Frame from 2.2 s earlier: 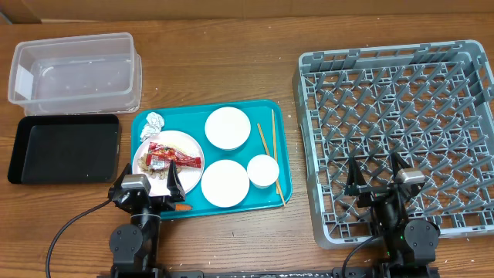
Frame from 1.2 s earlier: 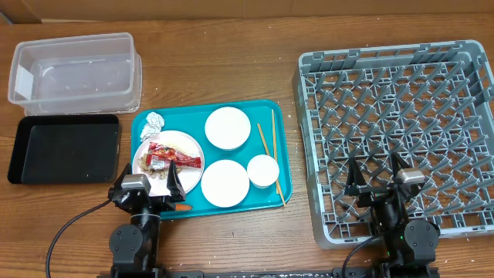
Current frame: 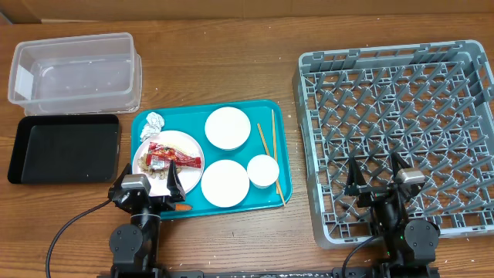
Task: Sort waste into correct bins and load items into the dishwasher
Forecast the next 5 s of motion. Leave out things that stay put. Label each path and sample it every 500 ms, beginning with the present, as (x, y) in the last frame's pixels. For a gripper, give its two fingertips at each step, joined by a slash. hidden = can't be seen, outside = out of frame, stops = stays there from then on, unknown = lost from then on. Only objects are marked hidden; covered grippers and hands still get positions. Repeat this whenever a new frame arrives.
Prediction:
crumpled white napkin: (152, 125) (152, 125) (152, 125) (152, 125) (152, 125) hidden hidden hidden hidden (147, 109) (101, 73)
robot's left gripper: (132, 165)/(172, 161) (132, 165)/(172, 161) (131, 165)/(171, 161) (128, 162)/(169, 158) (129, 149)/(170, 143) (134, 138)/(175, 130) (134, 127)/(171, 116) (143, 123)/(163, 116) (151, 120)/(157, 118) (147, 77)/(147, 77) (73, 50)/(92, 40)
robot's right gripper: (352, 158)/(391, 153) (352, 158)/(391, 153) (353, 160)/(391, 159) (368, 146)/(408, 151) (362, 128)/(403, 137) (361, 132)/(402, 140) (361, 135)/(401, 144) (361, 137)/(401, 145) stops

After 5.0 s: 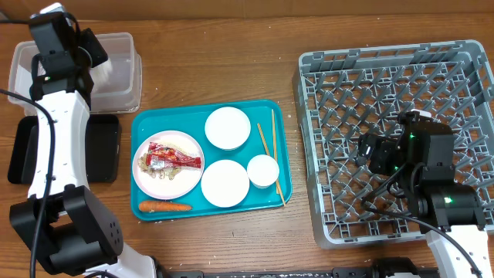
crumpled white napkin: (101, 73) (112, 95) hidden (112, 95) (112, 95) (112, 95) (112, 95) (112, 95) (112, 95) hidden hidden
red snack wrapper: (172, 157) (172, 157) (172, 157) (172, 157) (170, 154) (171, 152) (171, 151) (172, 153) (171, 141) (158, 112) (132, 98)
robot's left gripper: (73, 50)/(92, 40) (149, 115)/(167, 106) (169, 176)/(196, 156) (171, 176)/(192, 156) (182, 158)/(182, 158) (173, 147)/(182, 139) (168, 165)/(183, 144) (170, 166)/(180, 152) (174, 158)/(174, 157) (132, 76)/(132, 76) (85, 71)/(95, 59)
robot's right gripper: (360, 139)/(401, 148) (360, 143)/(400, 152) (359, 157)/(400, 166) stops

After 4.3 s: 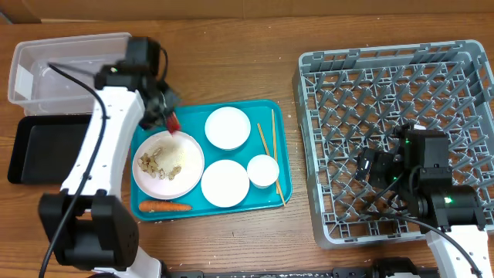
red snack wrapper: (168, 118) (142, 104) (117, 89) (101, 80) stops
white cup: (263, 171) (263, 171) (263, 171) (263, 171) (263, 171) (265, 161) (280, 120) (308, 105) (330, 121) (339, 129) (350, 128)
robot's left gripper: (161, 109)/(161, 109) (91, 65)/(92, 64) (102, 70)/(112, 61) (196, 123)/(214, 117) (236, 157)/(258, 161) (247, 165)/(247, 165) (265, 108)/(265, 108) (293, 109)/(293, 109) (314, 123)/(314, 123) (321, 130)/(323, 129) (298, 125)/(305, 124)
robot's right gripper: (359, 158)/(399, 167) (359, 158)/(399, 167) (359, 160)/(399, 169) (361, 159)/(401, 170) (382, 166)/(420, 186) (382, 168)/(420, 187) (372, 131)/(408, 141) (341, 139)/(345, 115) (343, 145)/(343, 119) (343, 140)/(343, 121) (342, 126)/(348, 114)

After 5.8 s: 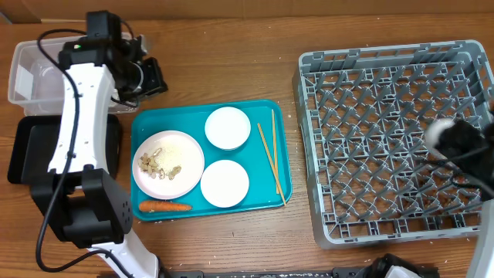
white cup: (442, 137) (458, 180) (455, 184) (453, 186) (452, 188) (452, 188) (452, 188) (452, 188) (452, 188) (452, 188) hidden
white bowl: (228, 128) (228, 128) (228, 128) (228, 128) (228, 128) (228, 128) (228, 128) (238, 111) (253, 85) hidden hidden
robot's left gripper: (161, 89)/(166, 87) (158, 77)/(162, 75) (157, 83)/(164, 80) (150, 85)/(159, 82) (198, 106)/(212, 105) (160, 120)/(175, 115) (133, 124)/(148, 116) (133, 124)/(148, 115) (133, 124)/(148, 115) (133, 122)/(148, 114) (135, 117)/(150, 108)
robot's right gripper: (447, 138)/(471, 156) (457, 168)/(478, 188) (458, 162)/(485, 188) (451, 146)/(478, 173) (379, 111)/(404, 122) (287, 109)/(316, 105) (241, 125)/(263, 123) (257, 128)/(257, 127) (354, 32)/(354, 33) outside outside

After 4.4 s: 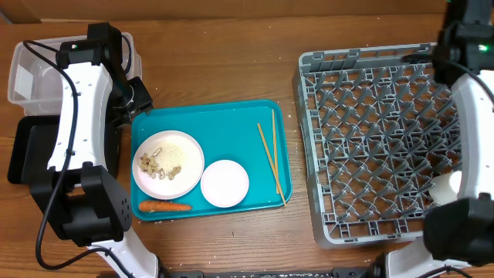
white bowl: hidden hidden (462, 77) (423, 77) (413, 79) (411, 80) (411, 80) (411, 80) hidden (411, 80) (411, 80)
pale pink bowl: (225, 183) (225, 183) (225, 183) (225, 183) (225, 183) (225, 183) (228, 180) (239, 169) hidden (441, 116) (402, 127)
robot's right gripper: outside outside (456, 94)/(464, 95) (403, 105)/(431, 105) (334, 78)/(368, 84) (246, 153)/(272, 146) (248, 182)/(260, 177) (274, 127)/(275, 127) (452, 88)/(452, 88) (446, 134)/(446, 134) (388, 137)/(405, 141)

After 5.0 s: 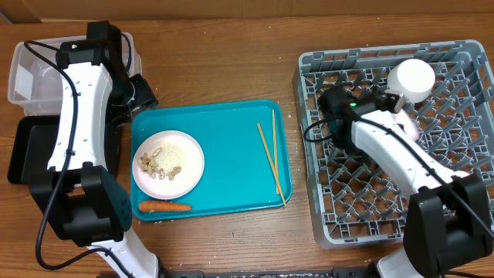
pale pink bowl: (402, 127) (399, 132) (395, 137) stops
wooden chopstick: (272, 164) (272, 164) (272, 164) (272, 164) (274, 163) hidden (330, 146) (330, 151) (329, 160) stops
robot's right gripper: (388, 137)/(405, 141) (330, 96)/(372, 105) (258, 133)/(288, 129) (259, 165)/(282, 160) (276, 171)/(279, 170) (275, 154)/(276, 153) (331, 134)/(332, 134) (322, 157)/(339, 156) (290, 99)/(311, 97) (265, 149)/(283, 146) (269, 162)/(282, 161)

